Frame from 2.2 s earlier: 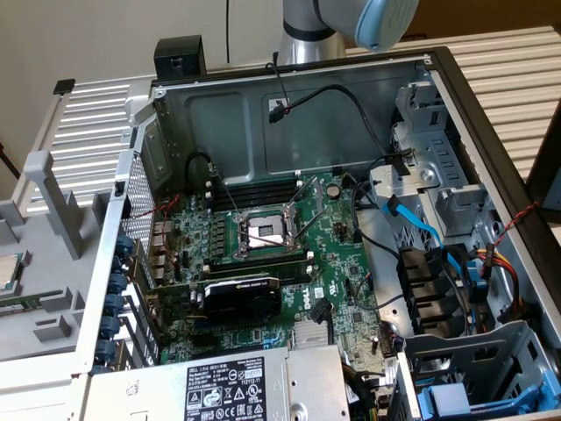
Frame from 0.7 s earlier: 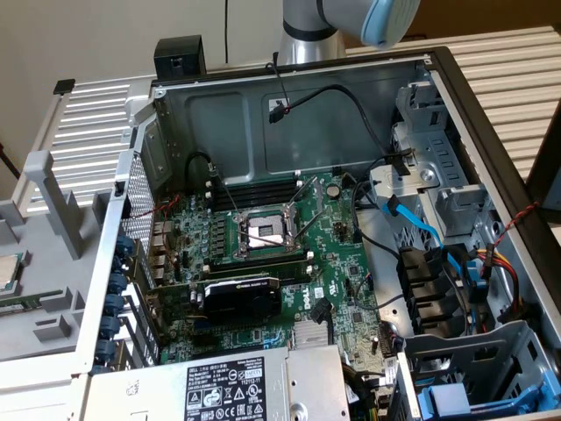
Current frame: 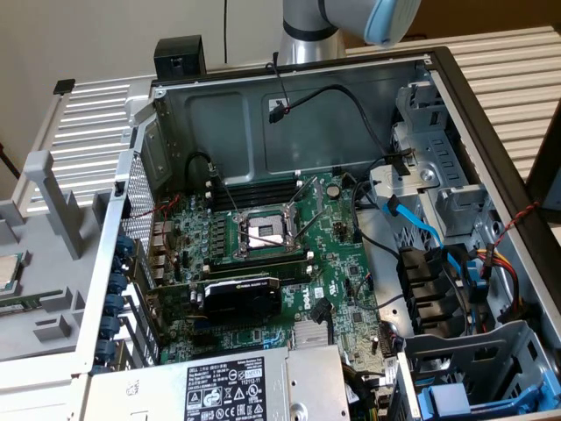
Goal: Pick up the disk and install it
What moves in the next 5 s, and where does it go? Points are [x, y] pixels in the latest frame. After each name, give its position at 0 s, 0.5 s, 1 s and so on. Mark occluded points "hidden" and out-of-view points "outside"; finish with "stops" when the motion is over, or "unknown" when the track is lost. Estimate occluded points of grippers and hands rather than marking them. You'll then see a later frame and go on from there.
hard disk in blue caddy: hidden hidden [203, 1] [217, 2] [229, 4] [239, 6] [250, 7] [262, 9] [274, 11] [286, 13] [298, 15]

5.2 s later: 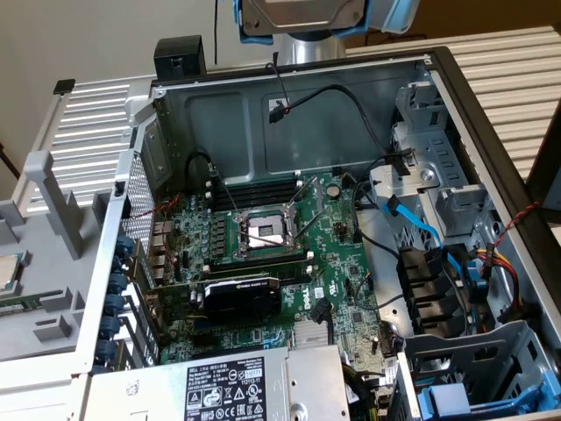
hard disk in blue caddy: [303, 17] [316, 19] [331, 22] [345, 25] [358, 27] [371, 29] [384, 31] [397, 34] [408, 36] [418, 38] [428, 40]

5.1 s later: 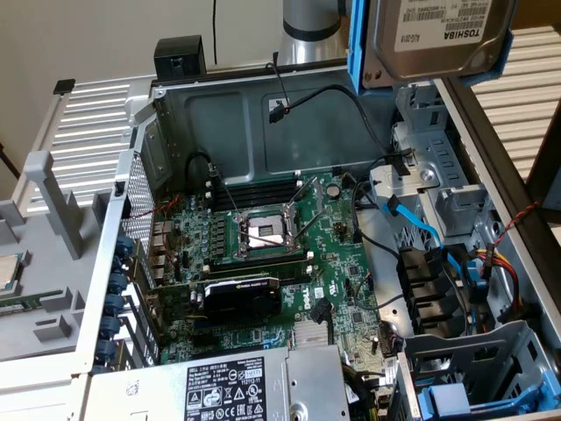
hard disk in blue caddy: [430, 40] [439, 42] [449, 44] [461, 46] [471, 48] [478, 48] [486, 49] [487, 50] stops

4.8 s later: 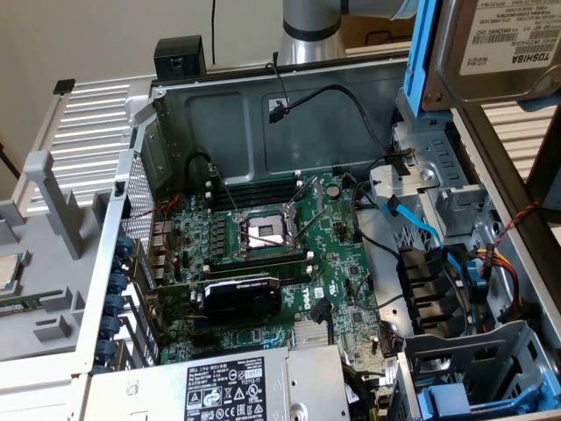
hard disk in blue caddy: [489, 52] [490, 53] [491, 56] [493, 59] [495, 65] [497, 71] [499, 79] [501, 88] [502, 98] [504, 106] [506, 114]

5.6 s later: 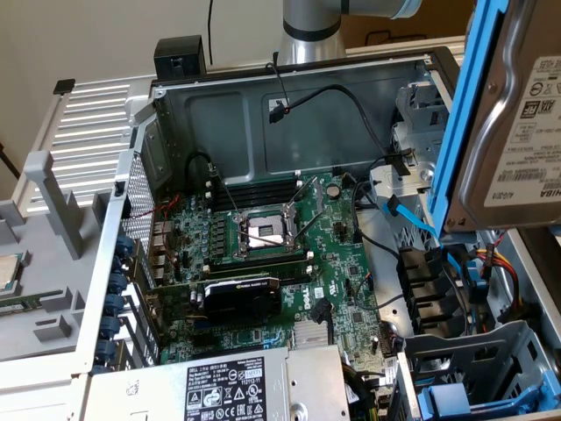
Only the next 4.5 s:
hard disk in blue caddy: [508, 123] [507, 122] [507, 127] [510, 138] [511, 151] [512, 165] [513, 178] [512, 195] [511, 212] [509, 230]

